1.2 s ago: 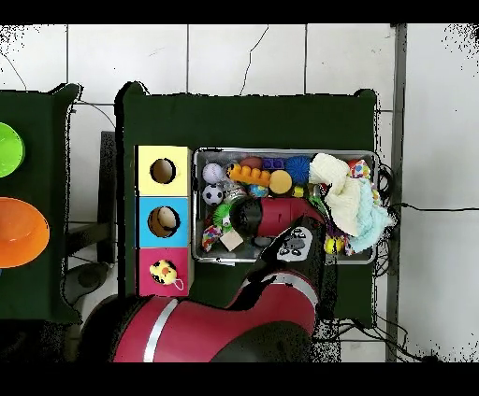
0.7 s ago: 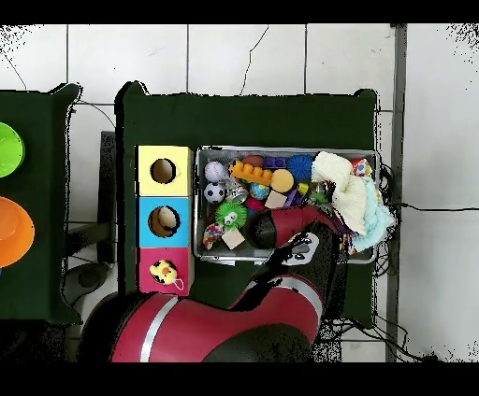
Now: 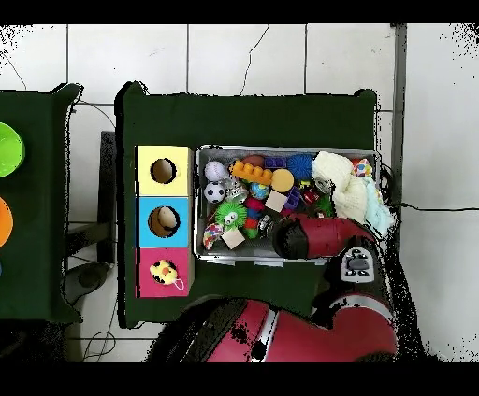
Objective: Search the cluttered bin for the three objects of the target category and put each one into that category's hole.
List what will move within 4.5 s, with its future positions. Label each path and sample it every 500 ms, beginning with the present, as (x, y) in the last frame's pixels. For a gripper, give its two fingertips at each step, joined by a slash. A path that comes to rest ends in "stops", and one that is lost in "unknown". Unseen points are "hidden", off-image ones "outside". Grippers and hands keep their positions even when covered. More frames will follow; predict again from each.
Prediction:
robot gripper: (282, 241)/(282, 223) (284, 238)/(284, 220) (279, 236)/(279, 218) (275, 241)/(275, 223) (276, 255)/(276, 237) (280, 265)/(280, 247) (288, 265)/(288, 247) (293, 260)/(293, 242) (293, 253)/(295, 237) (285, 252)/(288, 236)

